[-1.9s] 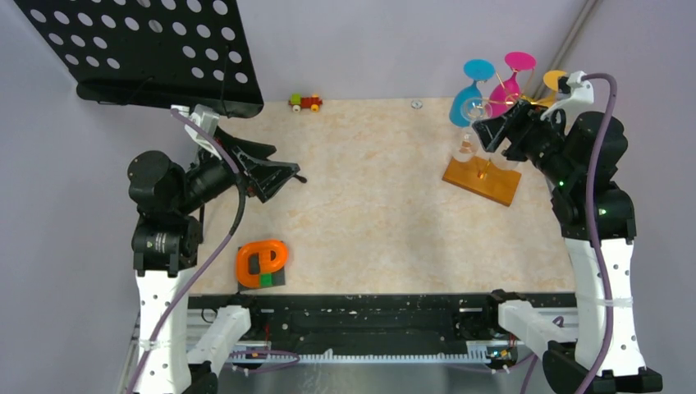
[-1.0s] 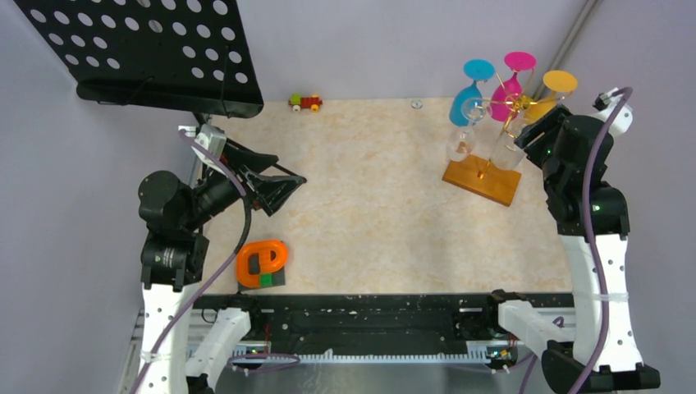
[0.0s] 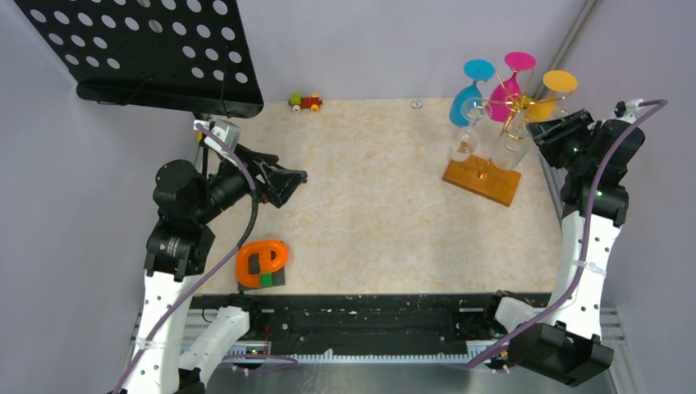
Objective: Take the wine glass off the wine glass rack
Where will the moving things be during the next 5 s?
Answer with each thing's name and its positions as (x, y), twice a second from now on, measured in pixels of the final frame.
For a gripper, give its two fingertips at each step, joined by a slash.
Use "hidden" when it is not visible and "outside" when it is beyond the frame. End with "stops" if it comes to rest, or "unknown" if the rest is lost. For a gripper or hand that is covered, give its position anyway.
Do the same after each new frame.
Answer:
large clear wine glass: (510, 147) (515, 145) (517, 145) (516, 147) (515, 148) (509, 144) (509, 138) (518, 138) (525, 145) (528, 155) (492, 154)
robot's left gripper: (280, 155)/(306, 171) (279, 157)/(305, 174) (278, 158)/(304, 175) (276, 156)/(303, 171) (274, 155)/(302, 169) (273, 156)/(301, 169) (274, 154)/(302, 167) (274, 155)/(302, 168) (274, 156)/(302, 169) (281, 158)/(306, 165) (319, 165)/(332, 171)
robot's right gripper: (530, 125)/(536, 134) (530, 127)/(532, 131) (531, 127)/(533, 129) (526, 128)/(526, 129) (529, 129)/(529, 130) (522, 123)/(522, 124) (522, 118)/(522, 119) (535, 113)/(535, 114) (552, 126)/(552, 127) (544, 135)/(544, 136) (508, 136)/(508, 137)

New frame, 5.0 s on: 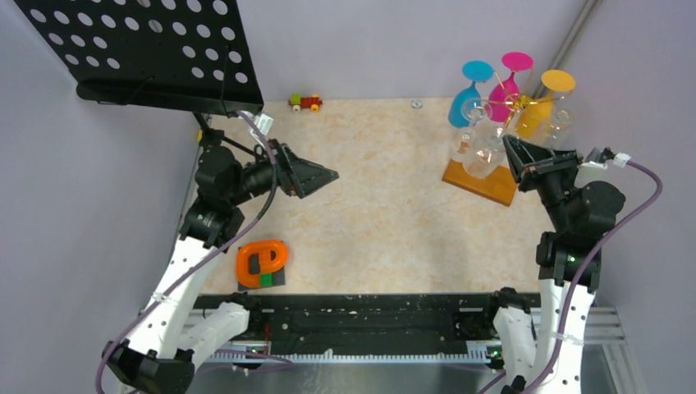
large clear wine glass: (489, 153) (462, 141) (447, 146) (444, 155) (439, 158) (423, 155) (384, 165) (354, 171) (328, 155) stops
robot's left gripper: (326, 167)/(338, 173) (378, 163)/(386, 164) (413, 159)/(410, 152) (428, 157)/(424, 153) (428, 159)/(426, 159) (427, 155)/(427, 155) (386, 173)/(387, 173) (368, 178)/(370, 179) (333, 153)/(335, 153) stops
robot's right gripper: (506, 136)/(505, 137) (481, 127)/(480, 128) (477, 136)/(477, 137) (479, 146)/(478, 146) (477, 149)/(474, 150) (467, 144)/(452, 157) (471, 160)/(478, 171) (467, 166)/(478, 179) (480, 162)/(492, 175) stops

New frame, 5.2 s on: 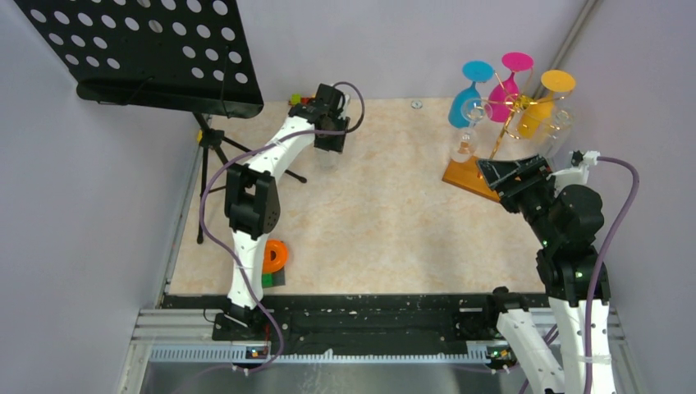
slender clear wine glass: (468, 134) (468, 134) (468, 134) (468, 134) (468, 134) (468, 134) (471, 135) (480, 138) (480, 136) (471, 121) (475, 114)
robot's left gripper: (329, 149)/(340, 151) (323, 132)/(351, 138) (363, 140)/(387, 150) (370, 166)/(394, 180) (367, 165)/(391, 179) stops
robot's right gripper: (479, 160)/(489, 173) (476, 154)/(488, 169) (482, 133)/(490, 145) (492, 109)/(500, 121) (487, 106)/(495, 115) (484, 104)/(492, 114) (482, 101)/(487, 108) (487, 103)/(487, 103) (492, 106)/(492, 106) (482, 98)/(482, 98) (487, 90)/(487, 90)

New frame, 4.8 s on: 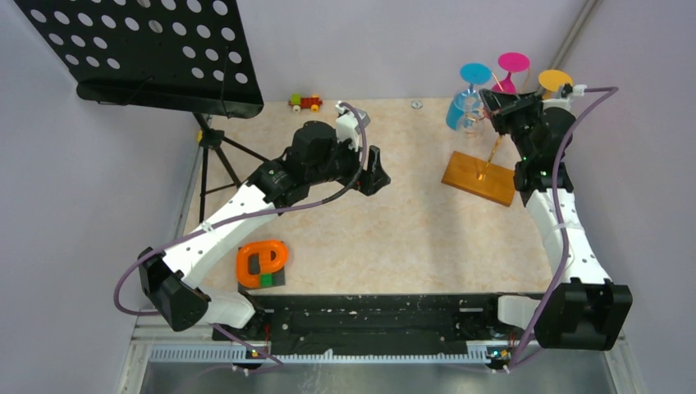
slender clear wine glass: (472, 112) (480, 116) (486, 133) (491, 143) (494, 147) (471, 157) (450, 164) (444, 167) (446, 165) (436, 124) (433, 118)
robot's left gripper: (364, 165)/(390, 179) (363, 164)/(388, 178) (360, 162)/(386, 175) (359, 161)/(385, 175) (365, 161)/(389, 175) (405, 140)/(419, 172) (449, 141)/(455, 172) (464, 147)/(466, 158) (466, 153)/(467, 154) (435, 91)/(436, 91) (413, 66)/(413, 66)
robot's right gripper: (483, 92)/(483, 92) (497, 94)/(497, 94) (506, 105)/(506, 105) (513, 105)/(513, 105) (517, 109)/(517, 109) (495, 123)/(495, 123) (473, 131)/(473, 131) (469, 133)/(469, 133) (475, 118)/(467, 139) (481, 131)/(480, 141) (473, 131)/(465, 140)

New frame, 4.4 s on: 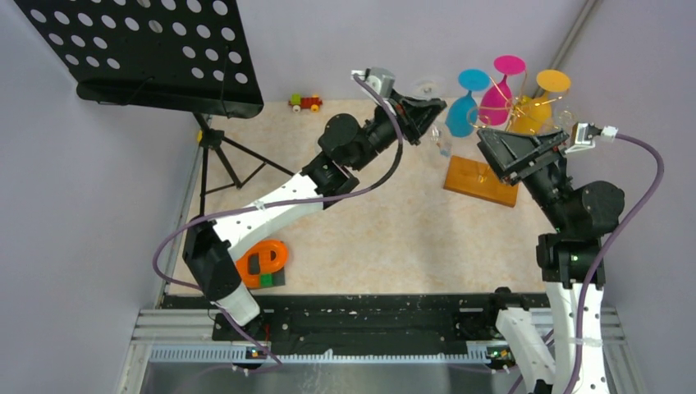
slender clear wine glass: (436, 125) (433, 118) (430, 112) (428, 106) (438, 111) (435, 101) (432, 92) (412, 99) (375, 153) (372, 157) (367, 156)
robot's left gripper: (443, 100)/(444, 101) (413, 65)/(414, 65) (417, 68)/(418, 67) (418, 66)/(419, 66) (426, 73)/(426, 74) (421, 75)/(423, 88) (394, 94)/(402, 104) (342, 142)/(365, 146) (292, 150)/(322, 156) (298, 160)/(328, 169) (297, 163)/(326, 172)
robot's right gripper: (481, 127)/(479, 140) (474, 131)/(467, 141) (471, 128)/(460, 130) (467, 126)/(460, 126) (466, 127)/(461, 127) (458, 123)/(458, 123) (452, 106)/(452, 106) (414, 104)/(414, 104) (377, 159)/(377, 159) (371, 171)/(371, 171) (360, 161)/(360, 161)

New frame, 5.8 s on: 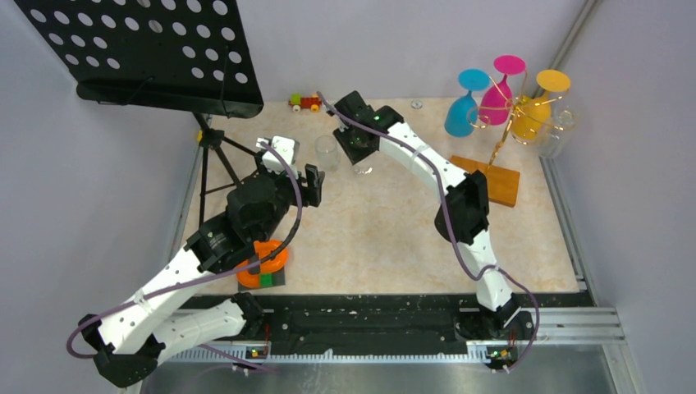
robot's left gripper: (294, 164)/(323, 172) (294, 166)/(323, 173) (296, 168)/(327, 175) (321, 180)/(349, 191) (322, 178)/(350, 188) (314, 174)/(342, 182) (303, 165)/(334, 172) stops
robot's right gripper: (353, 160)/(360, 156) (346, 146)/(361, 137) (346, 114)/(365, 106) (460, 54)/(480, 57) (494, 80)/(505, 93) (492, 70)/(498, 80) (488, 72)/(493, 82) (476, 75)/(480, 84) (476, 76)/(479, 82) (482, 73)/(485, 78) (484, 75)/(484, 75)

